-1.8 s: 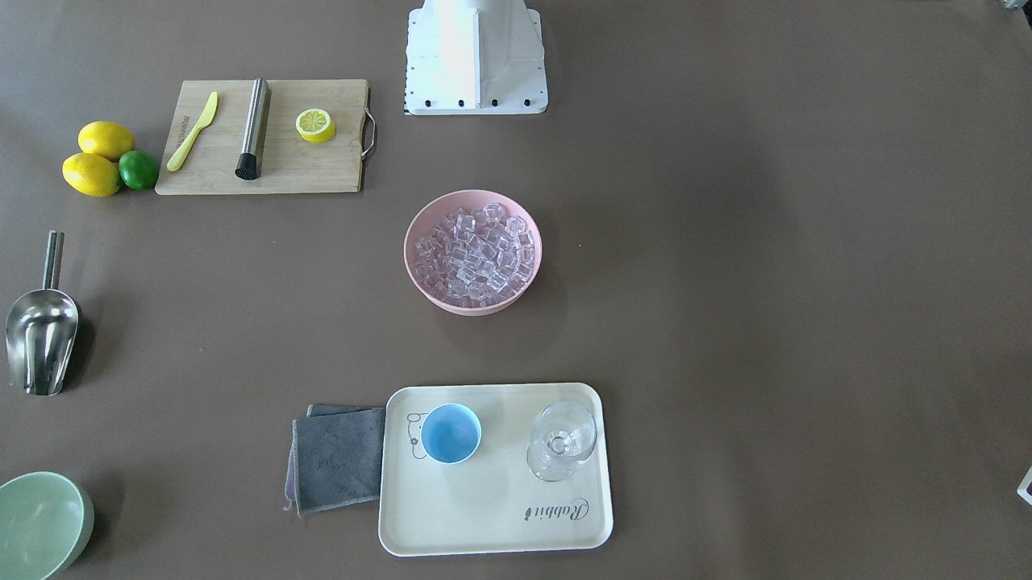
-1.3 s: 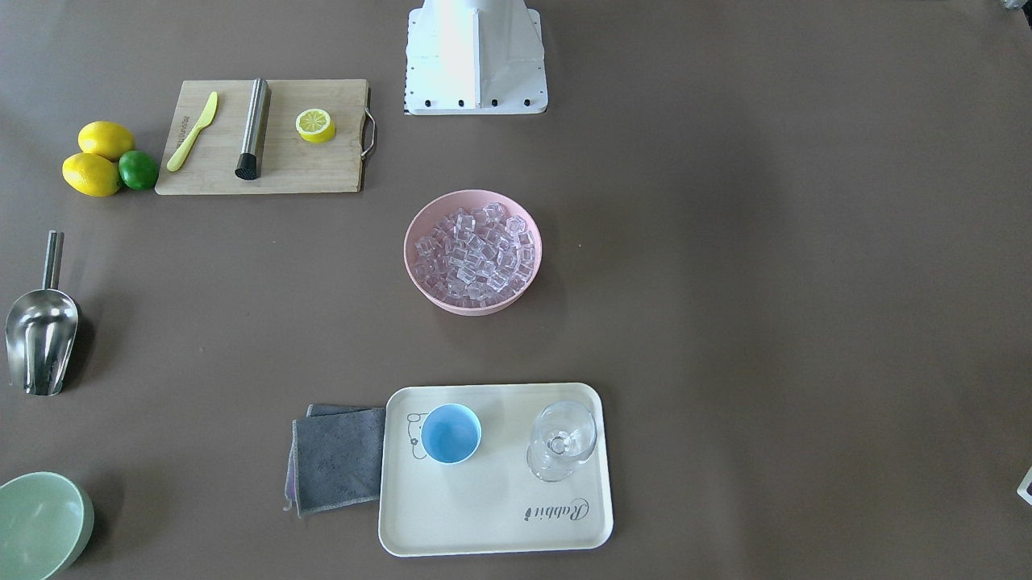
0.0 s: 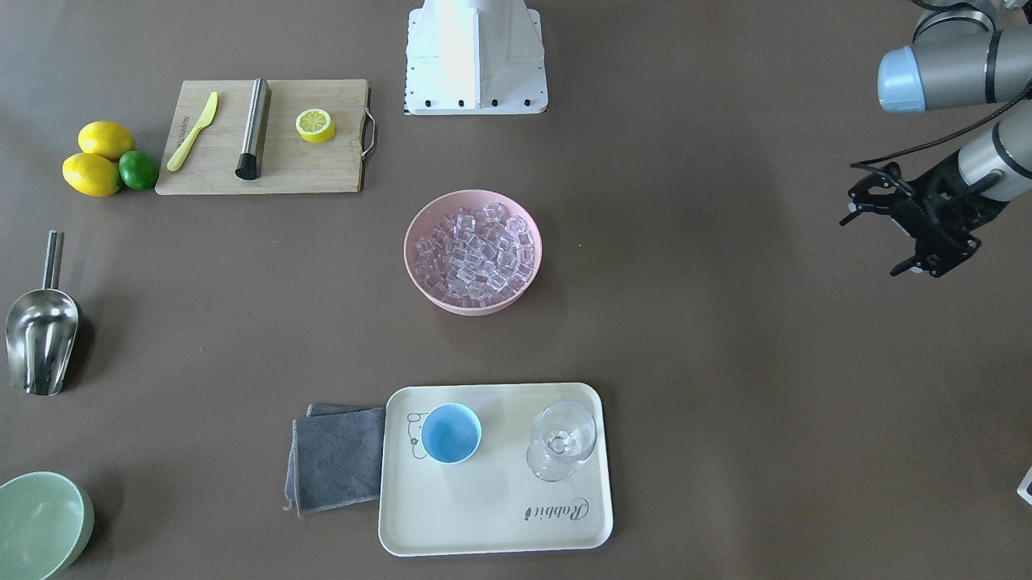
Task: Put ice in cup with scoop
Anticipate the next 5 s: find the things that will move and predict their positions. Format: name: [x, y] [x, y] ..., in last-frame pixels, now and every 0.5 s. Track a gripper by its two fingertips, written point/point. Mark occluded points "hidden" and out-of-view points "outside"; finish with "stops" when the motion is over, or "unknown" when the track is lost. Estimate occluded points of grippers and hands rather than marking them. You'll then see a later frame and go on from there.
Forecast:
robot's left gripper: [893, 274]/[846, 228] [751, 267]/[726, 215] [678, 270]/[663, 221] [617, 275]/[608, 227] [593, 291]/[585, 242] [576, 297]/[568, 248] [555, 288]/[545, 240] [543, 281]/[533, 234] stops
robot's right gripper: outside outside [3, 243]/outside [51, 259]/outside [66, 259]/[9, 259] [76, 253]/[25, 255] [85, 251]/[39, 254] [83, 250]/[40, 253] [78, 253]/[46, 255] [77, 255]/[49, 257] [73, 256]/[55, 257]

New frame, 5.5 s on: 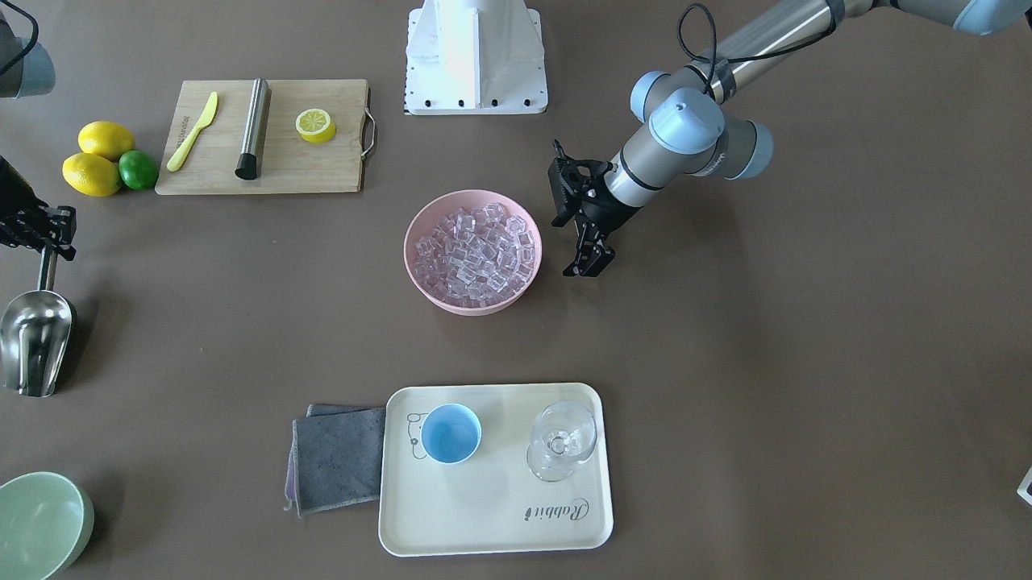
metal scoop: [39, 329] [50, 316] [57, 306] [41, 305] [51, 291] [66, 275] [144, 259] [203, 239] [254, 217] [293, 203] [311, 202]
robot's left gripper: [564, 280]/[554, 234] [578, 278]/[567, 233] [578, 277]/[568, 233] [578, 277]/[568, 233] [580, 278]/[569, 233] [595, 274]/[584, 230] stops
robot's right gripper: [72, 257]/[58, 258] [76, 252]/[62, 253] [87, 233]/[73, 235] [73, 231]/[58, 234] [48, 222]/[33, 227] [58, 212]/[42, 220] [87, 210]/[73, 221] [132, 206]/[120, 219] [170, 199]/[161, 212] [189, 175]/[183, 188] [202, 169]/[197, 182]

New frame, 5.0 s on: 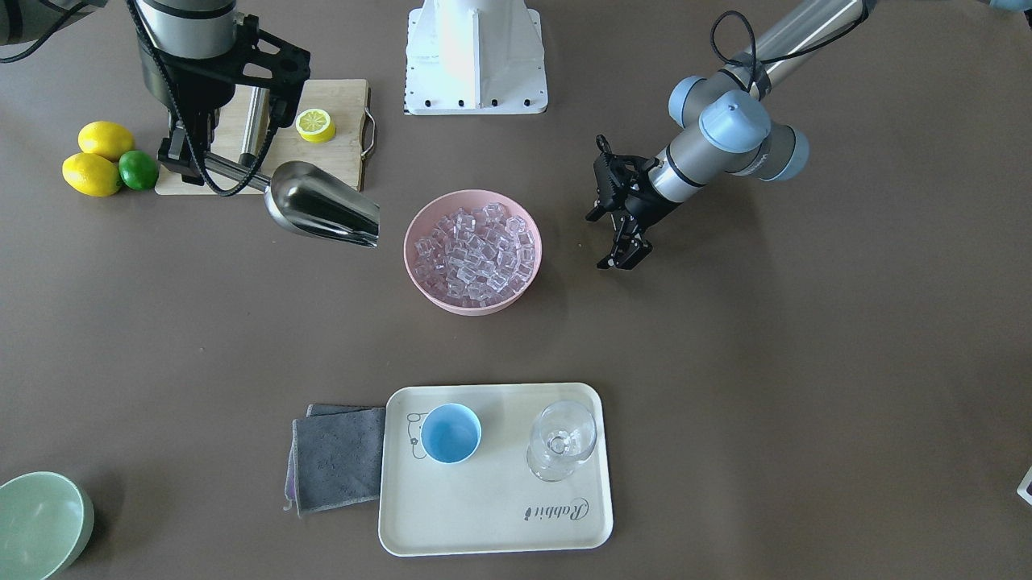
metal scoop: [310, 201] [345, 205] [370, 214] [389, 224] [406, 232] [423, 239] [439, 245] [443, 249] stops
robot's left gripper: [598, 272]/[587, 228] [597, 272]/[587, 229] [591, 273]/[581, 229] [574, 275]/[559, 230] [554, 278]/[538, 231] [549, 279]/[533, 232] stops
robot's right gripper: [202, 168]/[197, 182] [230, 169]/[226, 183] [271, 173]/[269, 188] [293, 185]/[292, 200] [315, 203]/[314, 218] [339, 205]/[339, 219] [353, 215]/[353, 228] [352, 231]/[352, 244] [347, 240]/[347, 253] [346, 243]/[346, 255] [352, 247]/[351, 259]

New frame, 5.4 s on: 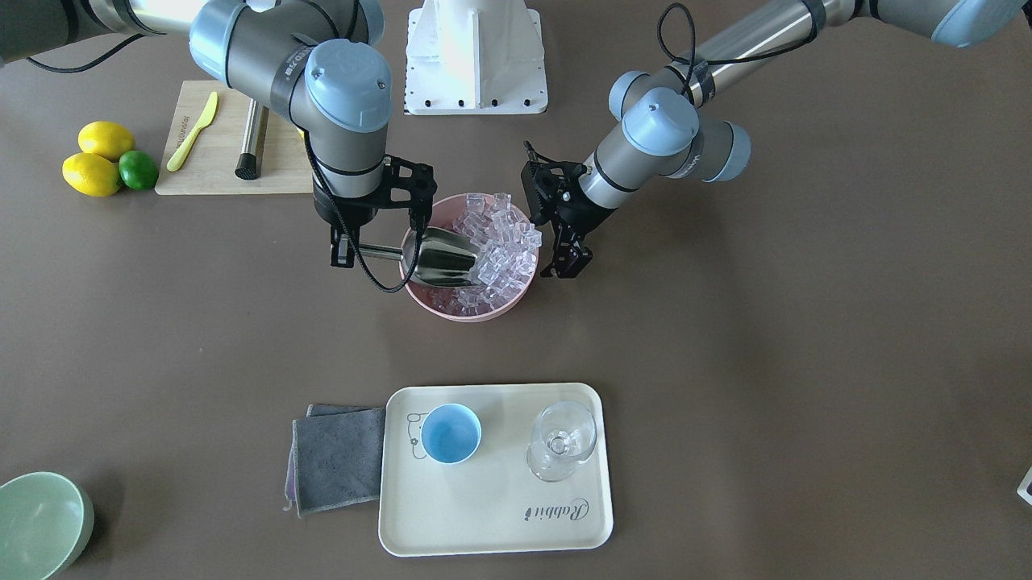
metal scoop: [440, 258] [441, 257] [443, 255] [445, 254] [449, 254] [453, 253] [442, 262] [416, 281] [390, 299] [377, 332] [372, 373]
clear ice cubes: [493, 261] [495, 261] [496, 261] [495, 261] [490, 260] [485, 260] [468, 270] [439, 290] [409, 311] [394, 344] [387, 385]
robot's left gripper: [542, 280]/[529, 234] [542, 281]/[529, 234] [542, 280]/[529, 233] [542, 280]/[529, 233] [542, 280]/[529, 233] [542, 280]/[529, 233] [544, 280]/[531, 233] [557, 272]/[544, 225] stops
robot's right gripper: [347, 253]/[346, 265] [351, 252]/[349, 264] [352, 250]/[351, 262] [358, 256]/[355, 268] [368, 254]/[366, 266] [368, 247]/[365, 260] [361, 244]/[358, 257] [356, 246]/[352, 259] [319, 263]/[312, 276] [272, 304]/[262, 317] [271, 337]/[260, 350]

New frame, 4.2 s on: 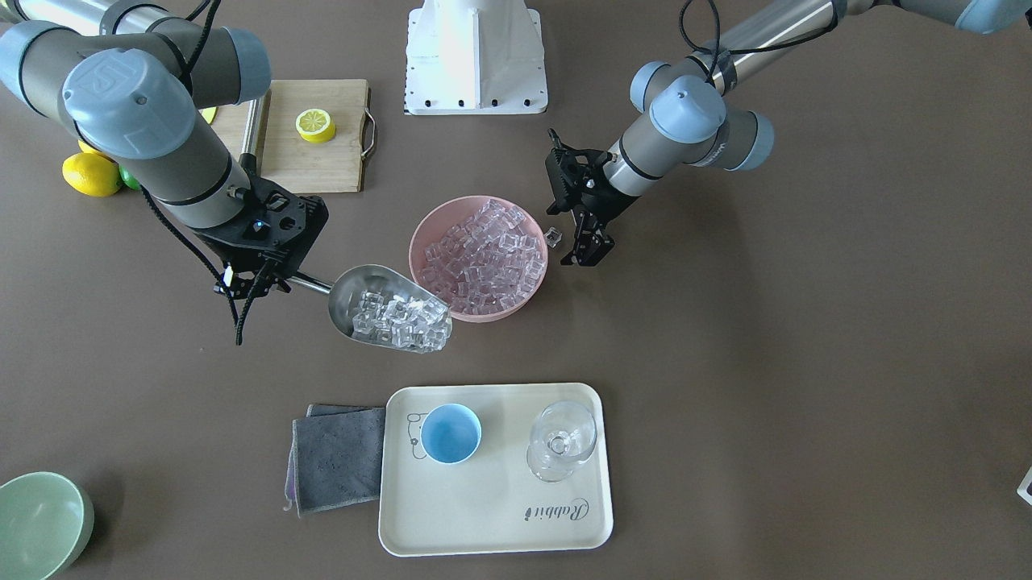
metal scoop: [381, 306] [375, 348] [370, 389] [369, 400] [371, 393] [373, 391] [374, 393] [375, 393] [376, 393] [311, 368] [166, 348]
clear ice cubes: [398, 319] [391, 360] [385, 401] [383, 411] [383, 403] [388, 403] [401, 411] [427, 424] [453, 437] stops
robot's right gripper: [295, 275]/[287, 288] [270, 318]/[260, 332] [277, 344]/[267, 357] [283, 340]/[272, 354] [278, 330]/[268, 345] [278, 332]/[268, 346] [273, 336]/[263, 351] [274, 333]/[264, 348] [271, 328]/[260, 343] [240, 299]/[229, 314] [130, 254]/[113, 263]

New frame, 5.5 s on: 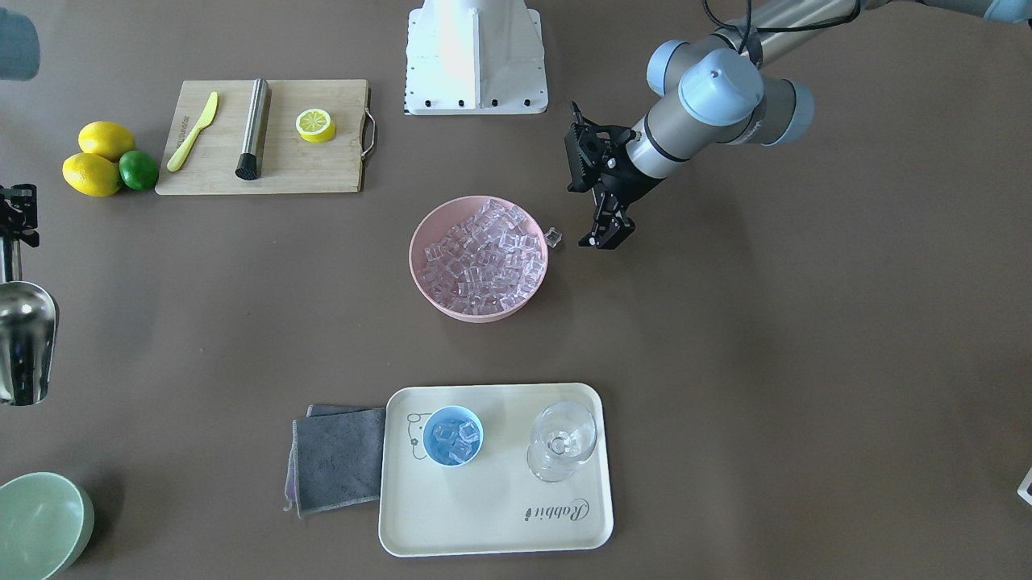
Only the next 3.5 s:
robot's left gripper: [580, 249]/[570, 199] [614, 226]/[602, 175] [687, 232]/[665, 181] [811, 235]/[765, 192] [985, 242]/[924, 216] outside outside outside
robot's right gripper: [38, 241]/[21, 245] [26, 243]/[11, 243] [27, 243]/[12, 243] [37, 240]/[11, 241] [46, 217]/outside outside outside outside

